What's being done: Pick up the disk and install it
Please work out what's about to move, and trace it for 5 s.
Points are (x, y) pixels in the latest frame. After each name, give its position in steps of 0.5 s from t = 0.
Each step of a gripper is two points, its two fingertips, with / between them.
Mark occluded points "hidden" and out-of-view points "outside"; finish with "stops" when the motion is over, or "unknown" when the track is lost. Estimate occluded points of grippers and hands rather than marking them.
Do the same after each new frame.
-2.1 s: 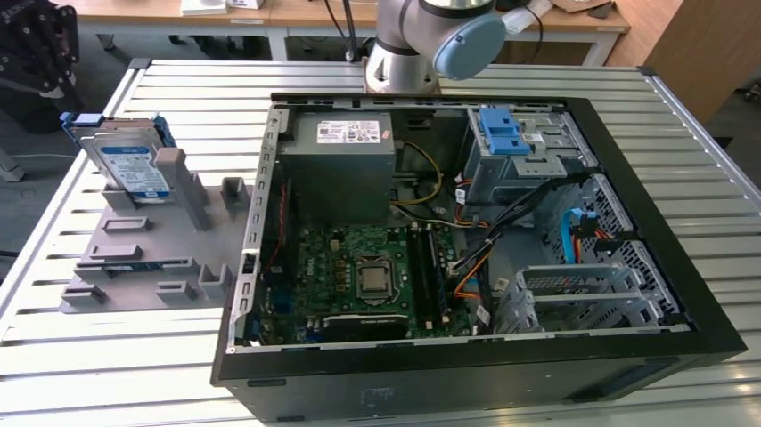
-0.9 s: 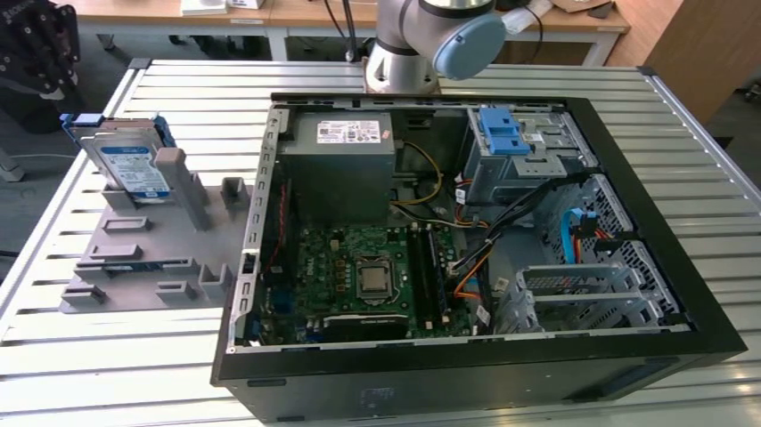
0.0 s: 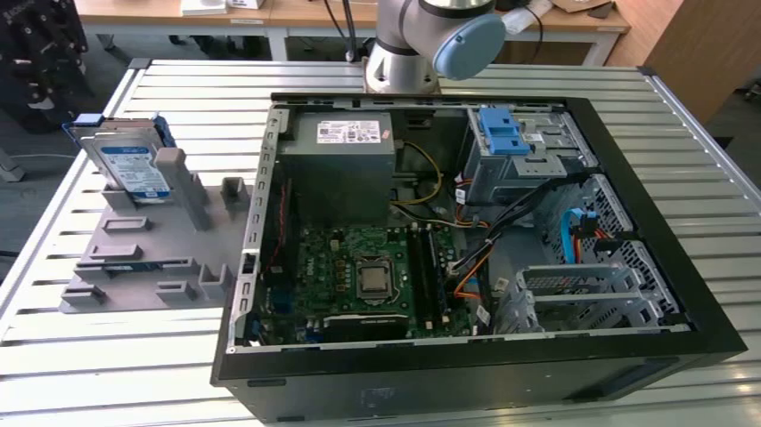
gripper: (85, 103)/(68, 123) (91, 98)/(69, 124) (92, 102)/(71, 128) (94, 103)/(72, 129) (95, 106)/(74, 132) (96, 107)/(76, 132) (96, 106)/(76, 132) (96, 108)/(76, 133) stops

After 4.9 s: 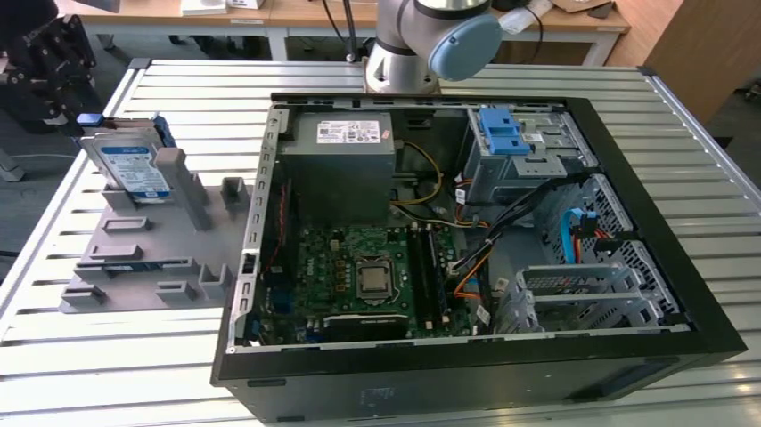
gripper: (96, 113)/(77, 138) (97, 114)/(78, 140) (99, 118)/(81, 143) (102, 123)/(85, 148) (104, 125)/(87, 151) (104, 126)/(88, 150) (104, 129)/(90, 150) (105, 130)/(91, 151) stops

